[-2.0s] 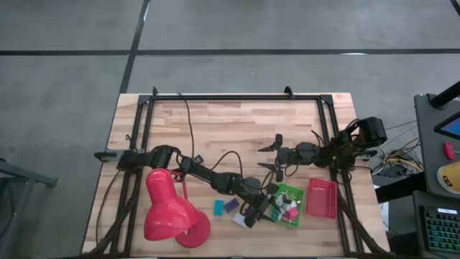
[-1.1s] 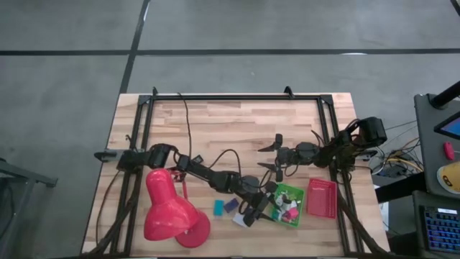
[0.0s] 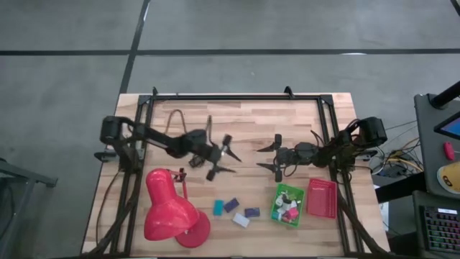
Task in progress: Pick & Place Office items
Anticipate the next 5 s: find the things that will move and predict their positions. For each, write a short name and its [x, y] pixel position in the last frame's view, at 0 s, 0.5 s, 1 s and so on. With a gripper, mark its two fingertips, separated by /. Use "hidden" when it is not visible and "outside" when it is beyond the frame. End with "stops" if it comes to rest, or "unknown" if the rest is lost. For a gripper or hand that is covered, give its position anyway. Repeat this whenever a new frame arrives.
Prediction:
robot's left gripper: [242, 162]/[237, 172] [216, 137]/[217, 148] [202, 135]/[204, 146] [199, 132]/[202, 142] [197, 132]/[199, 143] stops
robot's right gripper: [256, 163]/[257, 152] [256, 163]/[256, 152] [256, 163]/[256, 152] [256, 163]/[256, 152] [256, 163]/[256, 152] [256, 163]/[256, 152] [256, 163]/[256, 152] [256, 163]/[256, 152] [245, 158]/[246, 146] [229, 158]/[229, 147] [218, 153]/[216, 142]

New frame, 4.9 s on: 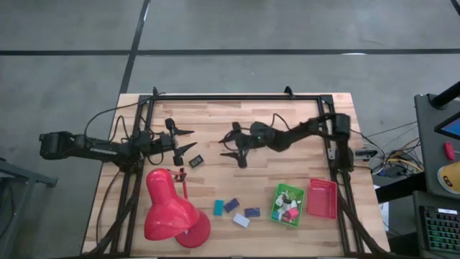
small black box: [196, 161] [196, 161] [196, 161] [195, 162] [194, 164] [194, 164] [197, 162] [207, 160] [221, 158] [233, 156] [245, 155]
robot's right gripper: [220, 154]/[219, 144] [209, 155]/[207, 145] [203, 161]/[199, 152] [202, 164]/[199, 154] [203, 166]/[200, 157] [203, 172]/[199, 164] [204, 171]/[200, 162] [214, 169]/[211, 160] [230, 168]/[229, 160] [239, 166]/[239, 157] [252, 167]/[254, 158]

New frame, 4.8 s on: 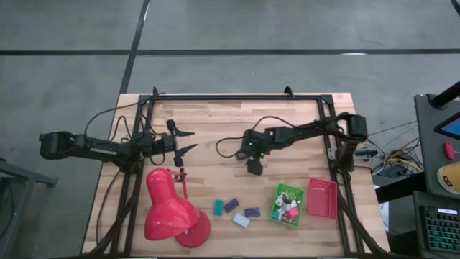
small black box: [242, 155] [249, 156] [254, 157] [253, 157] [253, 157] [253, 158] [254, 158] [265, 160] [289, 179] hidden hidden
robot's right gripper: [246, 165]/[247, 156] [256, 169]/[258, 160] [254, 166]/[257, 156] [255, 162]/[258, 153] [252, 164]/[255, 155] [253, 163]/[254, 156] [253, 162]/[255, 156] [264, 161]/[265, 155] [290, 184]/[290, 177] [318, 204]/[315, 196] [326, 204]/[324, 196]

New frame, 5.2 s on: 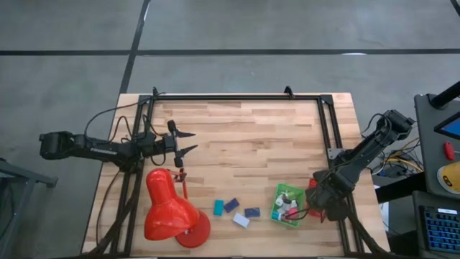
robot's right gripper: [327, 206]/[324, 198] [326, 209]/[323, 198] [325, 209]/[320, 197] [297, 191]/[292, 176] [253, 177]/[254, 162] [245, 187]/[244, 172] [240, 195]/[240, 182] [243, 202]/[240, 188] [243, 198]/[240, 187] [239, 198]/[235, 190] [236, 203]/[232, 195]

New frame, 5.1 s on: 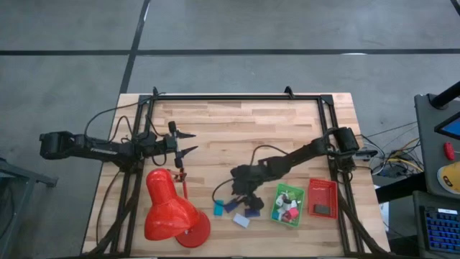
small dark blue box: [231, 205] [229, 206] [228, 206] [237, 201] [244, 195] [244, 195] [242, 193] [247, 183] [256, 170] hidden hidden
robot's right gripper: [237, 204]/[233, 196] [235, 206]/[231, 198] [232, 208]/[228, 200] [242, 200]/[239, 191] [247, 196]/[244, 188] [246, 196]/[244, 188] [245, 193]/[244, 191] [247, 189]/[247, 187] [274, 173]/[274, 171] [309, 189]/[309, 187] [330, 196]/[330, 194]

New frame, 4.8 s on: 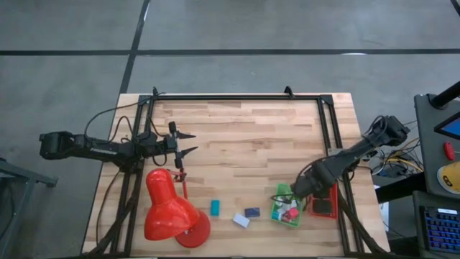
robot's right gripper: [321, 194]/[321, 191] [329, 200]/[329, 197] [328, 201]/[328, 198] [328, 201]/[327, 197] [323, 199]/[322, 193] [277, 192]/[276, 183] [255, 203]/[254, 192] [251, 213]/[250, 201] [253, 218]/[251, 206] stops

